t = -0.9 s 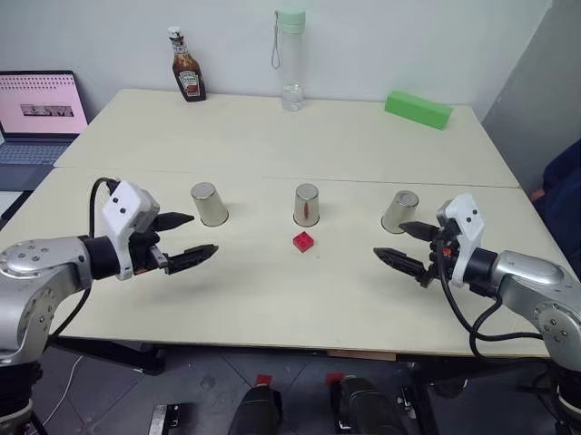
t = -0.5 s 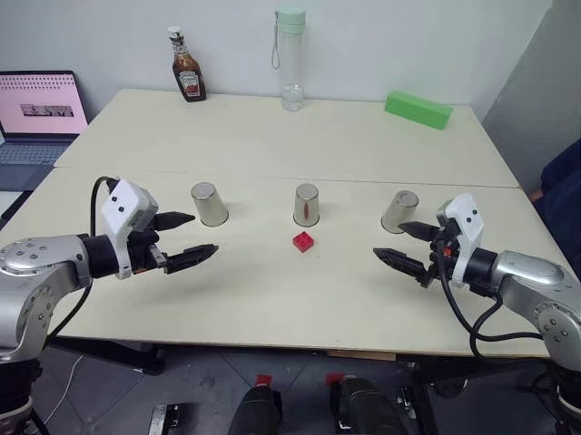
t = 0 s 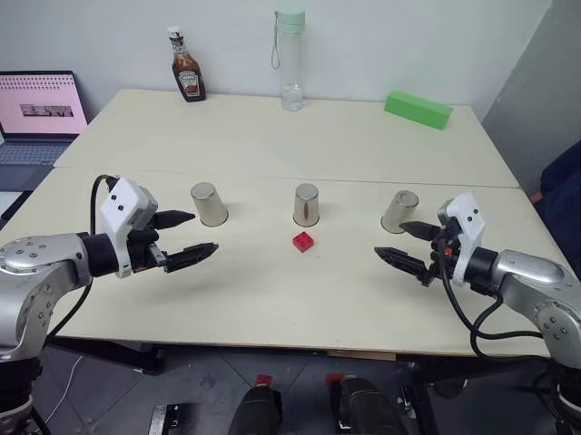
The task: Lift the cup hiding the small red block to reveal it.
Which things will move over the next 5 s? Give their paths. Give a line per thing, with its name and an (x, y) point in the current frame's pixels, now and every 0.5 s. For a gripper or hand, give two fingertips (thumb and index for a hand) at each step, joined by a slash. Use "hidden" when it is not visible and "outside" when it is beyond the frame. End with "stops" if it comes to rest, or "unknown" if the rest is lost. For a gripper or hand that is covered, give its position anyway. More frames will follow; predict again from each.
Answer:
steel cup: (307, 205) (307, 205) (304, 219) (300, 234) (305, 221) (294, 208) (230, 204) (219, 203) (223, 202) stops
steel cup: (210, 204) (210, 204) (210, 204) (210, 204) (210, 204) (224, 204) (295, 205) (306, 206) stops
left gripper: (196, 216)/(219, 246) (197, 219)/(221, 249) (197, 218)/(221, 247) (197, 217)/(221, 246) (198, 216)/(221, 246) (198, 215)/(222, 244) (198, 213)/(222, 243) (165, 209)/(195, 236) (175, 198)/(210, 216) (202, 192)/(237, 196) (204, 190)/(236, 192)
right gripper: (399, 226)/(374, 248) (396, 220)/(371, 245) (399, 220)/(374, 244) (401, 220)/(377, 244) (402, 220)/(377, 244) (403, 220)/(378, 243) (402, 219)/(377, 242) (384, 224)/(361, 253) (367, 222)/(348, 254) (370, 216)/(349, 249) (377, 213)/(354, 244)
hand on the left: outside outside outside outside outside (222, 205)/(193, 191) (290, 218)/(275, 204) (300, 217)/(277, 210) outside outside outside
hand on the right: outside (534, 194)/(528, 186) (425, 218)/(406, 213) (317, 242)/(283, 241) (318, 233)/(290, 230) (306, 223)/(283, 214) (242, 221)/(231, 200) (283, 197)/(261, 184) (473, 164)/(467, 170) outside outside

